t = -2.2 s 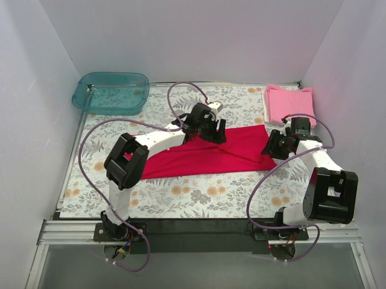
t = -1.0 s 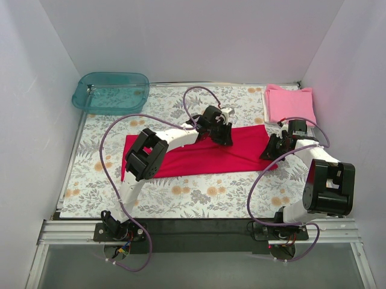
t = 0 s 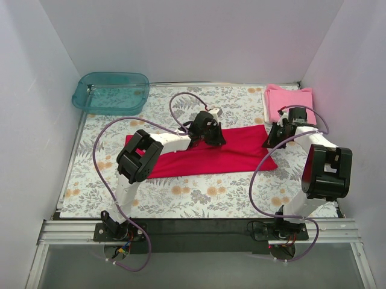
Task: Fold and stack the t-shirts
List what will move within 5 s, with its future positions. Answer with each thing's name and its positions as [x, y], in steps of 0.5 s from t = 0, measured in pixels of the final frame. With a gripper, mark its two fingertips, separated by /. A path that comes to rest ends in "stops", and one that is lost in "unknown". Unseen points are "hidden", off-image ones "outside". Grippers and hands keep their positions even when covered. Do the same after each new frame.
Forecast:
red t-shirt: [199, 154] [199, 154] [199, 154] [199, 154] [199, 154] [199, 154] [199, 154] [199, 154] [198, 153] [196, 148] [196, 145]
robot's left gripper: [228, 142]/[228, 142] [228, 138]/[228, 138] [228, 136]/[228, 136] [226, 137]/[227, 137] [224, 134]/[227, 132] [228, 141]/[228, 141] [217, 143]/[221, 141] [186, 136]/[197, 129] [174, 148]/[184, 141] [172, 148]/[181, 141] [176, 152]/[185, 144]
robot's right gripper: [263, 145]/[263, 145] [264, 145]/[264, 145] [265, 140]/[265, 140] [264, 139]/[266, 140] [262, 136]/[264, 137] [259, 147]/[261, 148] [259, 145]/[264, 147] [248, 156]/[255, 157] [245, 158]/[251, 160] [241, 142]/[248, 143] [240, 123]/[247, 123]

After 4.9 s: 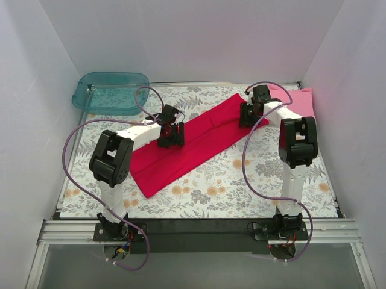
red t-shirt: [195, 144] [200, 149] [207, 159] [207, 161] [208, 161] [209, 159] [215, 152] [218, 148] stops
robot's left gripper: [174, 151]/[184, 144] [184, 161]/[193, 153] [199, 179]/[208, 169] [192, 173]/[204, 163] [190, 173]/[199, 167] [197, 175]/[203, 170] [211, 162]/[216, 155] [204, 165]/[211, 155] [191, 167]/[200, 156] [185, 186]/[194, 176] [182, 190]/[191, 180]
robot's right gripper: [240, 125]/[247, 125] [239, 117]/[246, 117] [235, 115]/[241, 114] [234, 113]/[241, 113] [228, 127]/[233, 130] [223, 122]/[228, 125] [222, 110]/[227, 112] [228, 113]/[234, 115] [237, 136]/[243, 136] [222, 190]/[229, 189] [218, 206]/[223, 204]

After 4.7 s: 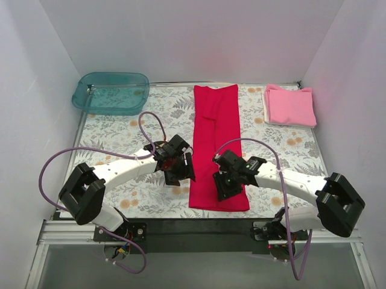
red t-shirt: [218, 149] [217, 150] [217, 150] [217, 150] [217, 150] [217, 151] [216, 152] [216, 140] [215, 132] stops
robot's left gripper: [185, 186]/[194, 176] [181, 191]/[189, 181] [183, 196]/[192, 186] [186, 202]/[196, 194] [193, 205]/[201, 199] [196, 205]/[197, 205] [196, 209]/[197, 209] [201, 173]/[202, 172] [197, 146]/[198, 145] [196, 138]/[197, 138] [196, 136]/[198, 134]
robot's right gripper: [219, 199]/[224, 197] [218, 207]/[221, 206] [215, 208]/[219, 206] [227, 192]/[239, 190] [243, 207]/[251, 207] [244, 209]/[244, 209] [245, 211]/[245, 211] [238, 170]/[238, 170] [239, 144]/[239, 144] [239, 136]/[239, 136] [237, 136]/[237, 136]

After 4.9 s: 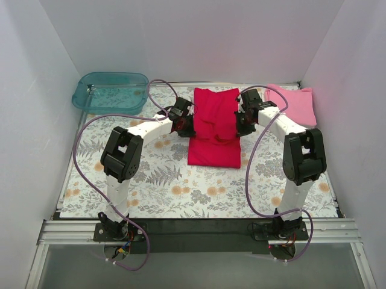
robot's left gripper: [197, 136]/[197, 135] [191, 139]/[198, 131] [203, 152]/[205, 150] [200, 161]/[202, 159] [203, 144]/[205, 143] [200, 138]/[202, 136] [193, 134]/[201, 131] [196, 132]/[203, 132] [195, 131]/[201, 131] [199, 133]/[205, 133] [199, 133]/[201, 133]
robot's right gripper: [237, 135]/[237, 135] [233, 133]/[241, 132] [223, 133]/[228, 132] [219, 134]/[225, 133] [228, 116]/[234, 116] [233, 128]/[239, 129] [234, 134]/[240, 134] [234, 139]/[241, 138] [234, 140]/[241, 140] [234, 142]/[241, 142] [235, 144]/[241, 144]

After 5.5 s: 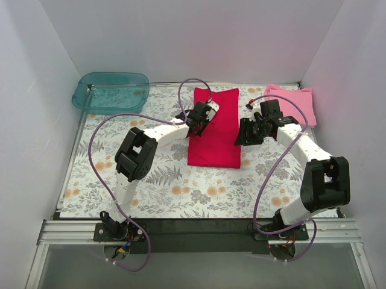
robot's left gripper: [199, 132]/[199, 132] [196, 125]/[197, 125] [187, 130]/[198, 124] [191, 148]/[197, 143] [192, 162]/[194, 160] [191, 162]/[194, 160] [194, 156]/[198, 152] [197, 161]/[198, 160] [193, 162]/[194, 162] [198, 134]/[199, 132] [191, 132]/[193, 129]
robot's right gripper: [236, 143]/[242, 143] [237, 146]/[244, 146] [238, 135]/[244, 136] [236, 131]/[241, 132] [238, 128]/[238, 128] [239, 127]/[241, 127] [228, 127]/[233, 128] [220, 160]/[223, 162] [230, 155]/[233, 156] [228, 127]/[231, 129] [239, 130]/[242, 132]

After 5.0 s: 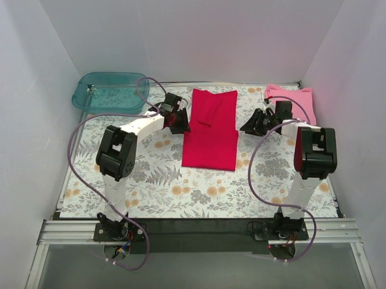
red t-shirt: [211, 131] [211, 131] [211, 131] [211, 131] [211, 131] [212, 131] [212, 136] [209, 158] [204, 164] [202, 155] [203, 151]
robot's left gripper: [188, 133]/[192, 129] [180, 163]/[190, 154] [181, 167]/[191, 159] [180, 167]/[190, 159] [183, 167]/[192, 160] [185, 168]/[193, 163] [194, 166]/[194, 166] [182, 197]/[182, 197] [182, 195]/[182, 195] [179, 160]/[179, 160] [182, 138]/[183, 138]
robot's right gripper: [241, 129]/[245, 131] [227, 153]/[234, 154] [229, 165]/[236, 166] [231, 167]/[237, 167] [232, 167]/[236, 167] [231, 167]/[235, 167] [232, 167]/[232, 167] [234, 197]/[234, 197] [235, 193]/[235, 193] [229, 159]/[229, 159] [228, 139]/[228, 139]

